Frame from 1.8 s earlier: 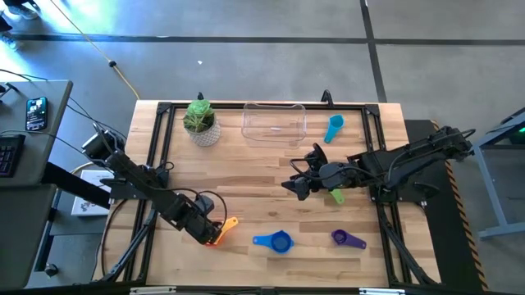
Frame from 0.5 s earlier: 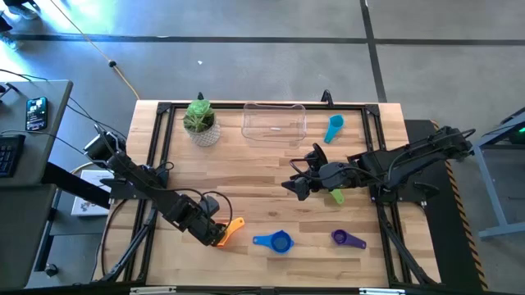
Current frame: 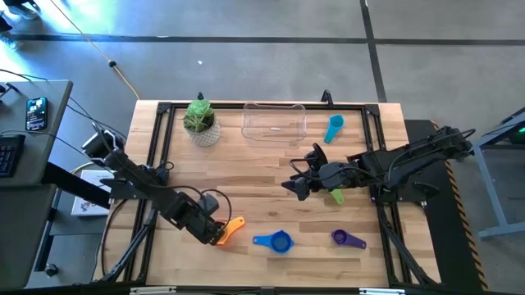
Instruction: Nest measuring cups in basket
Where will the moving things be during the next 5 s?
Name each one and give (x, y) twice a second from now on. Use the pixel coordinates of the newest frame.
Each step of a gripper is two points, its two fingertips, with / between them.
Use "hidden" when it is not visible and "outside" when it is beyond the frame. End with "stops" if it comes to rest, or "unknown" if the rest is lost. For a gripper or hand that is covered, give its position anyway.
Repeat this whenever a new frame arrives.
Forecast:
yellow measuring cup: (226, 230) (221, 227) (216, 216) (211, 206) (206, 195) stops
robot's left gripper: (211, 226)/(211, 226) (208, 220)/(208, 220) (201, 202)/(201, 202) (198, 198)/(198, 198) (200, 199)/(200, 199) (205, 196)/(205, 196) (199, 216)/(199, 216) (204, 231)/(204, 231) (222, 242)/(222, 242) (244, 241)/(244, 241) (239, 242)/(239, 242)
robot's right gripper: (282, 184)/(290, 179) (282, 184)/(290, 178) (282, 183)/(290, 178) (282, 182)/(290, 177) (284, 195)/(293, 192) (283, 223)/(294, 222) (281, 227)/(292, 225) (277, 222)/(288, 216) (272, 213)/(281, 207) (267, 188)/(278, 184) (264, 178)/(275, 175)

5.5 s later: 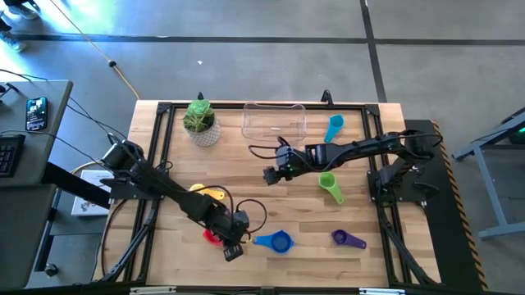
robot's left gripper: (238, 243)/(238, 243) (237, 236)/(237, 236) (237, 235)/(237, 235) (234, 219)/(234, 219) (224, 214)/(224, 214) (223, 213)/(223, 213) (217, 200)/(217, 200) (212, 196)/(212, 196) (212, 190)/(212, 190) stops
robot's right gripper: (264, 177)/(274, 174) (263, 177)/(274, 174) (263, 177)/(273, 174) (263, 176)/(273, 173) (263, 176)/(273, 173) (262, 179)/(272, 175) (271, 215)/(276, 205) (277, 230)/(279, 215) (276, 237)/(275, 221) (278, 242)/(276, 227) (278, 236)/(277, 227)

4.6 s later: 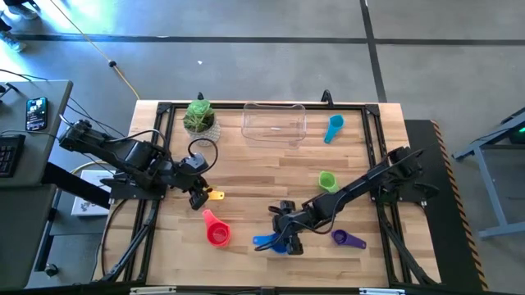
dark blue measuring cup: (274, 241) (273, 241) (265, 238) (244, 221) (211, 212) (211, 225) (217, 225) stops
robot's left gripper: (212, 190)/(212, 190) (212, 190)/(212, 190) (211, 192)/(211, 192) (202, 185)/(202, 185) (191, 171)/(191, 171) (184, 169)/(184, 169) (184, 169)/(184, 169) (184, 169)/(184, 169) (184, 169)/(184, 169) (178, 162)/(178, 162) (171, 155)/(171, 155)
robot's right gripper: (278, 242)/(276, 227) (278, 234)/(278, 228) (277, 232)/(277, 232) (252, 219)/(252, 219) (220, 213)/(220, 213) (220, 224)/(220, 224) (226, 224)/(226, 224) (226, 226)/(228, 224) (221, 224)/(225, 220) (218, 210)/(222, 206) (219, 189)/(222, 186)

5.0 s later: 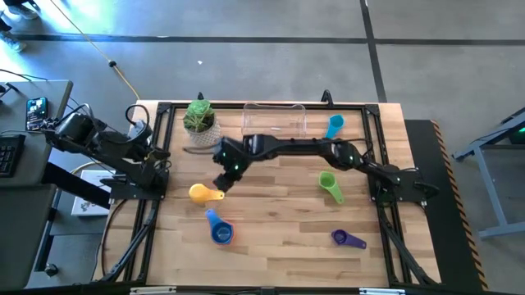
yellow measuring cup: (206, 193) (206, 193) (206, 193) (206, 193) (206, 193) (206, 193) (203, 196) (201, 193) (204, 184) (206, 179) (208, 181)
robot's right gripper: (219, 189)/(222, 186) (218, 193)/(221, 190) (220, 198)/(226, 194) (219, 195)/(225, 191) (217, 197)/(223, 194) (218, 198)/(223, 196) (220, 200)/(221, 200) (219, 196)/(219, 196) (220, 181)/(220, 181) (221, 171)/(221, 171) (222, 169)/(222, 169)

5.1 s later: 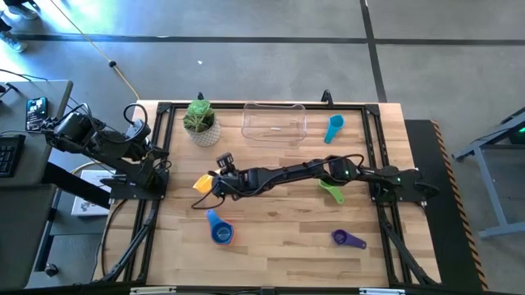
yellow measuring cup: (208, 182) (209, 187) (209, 188) (210, 188) (214, 188) stops
robot's left gripper: (170, 154)/(170, 154) (170, 155)/(170, 155) (170, 155)/(170, 155) (170, 155)/(170, 155) (170, 155)/(170, 155) (171, 156)/(171, 156) (183, 171)/(183, 171) (188, 178)/(190, 179) (198, 183)/(202, 186) (201, 187)/(206, 189) (205, 188)/(210, 190)
robot's right gripper: (222, 171)/(222, 171) (223, 175)/(222, 173) (227, 178)/(226, 176) (227, 178)/(226, 176) (232, 179)/(230, 173) (236, 181)/(238, 174) (240, 179)/(245, 173) (251, 167)/(255, 160) (269, 159)/(273, 152) stops

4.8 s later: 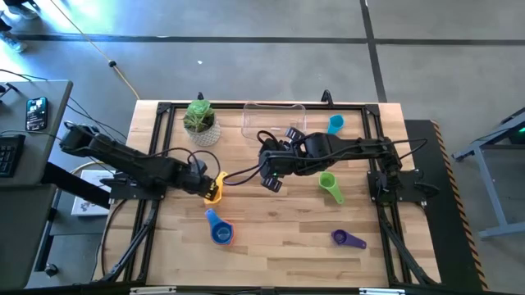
yellow measuring cup: (214, 188) (219, 189) (221, 188) (225, 193) (212, 213) (194, 229) (182, 231) (178, 217) (176, 201) stops
robot's left gripper: (203, 187)/(208, 190) (205, 188)/(210, 190) (211, 190)/(211, 190) (216, 195)/(216, 195) (202, 214)/(202, 214) (180, 236)/(181, 236) (170, 234)/(170, 235) (168, 215)/(168, 215) (165, 200)/(165, 200) stops
robot's right gripper: (269, 160)/(273, 154) (269, 161)/(273, 154) (270, 161)/(273, 154) (277, 155)/(280, 148) (277, 159)/(280, 151) (274, 172)/(276, 164) (250, 197)/(252, 190) (223, 215)/(226, 209) (211, 201)/(214, 195) (217, 223)/(220, 219) (223, 231)/(226, 227)

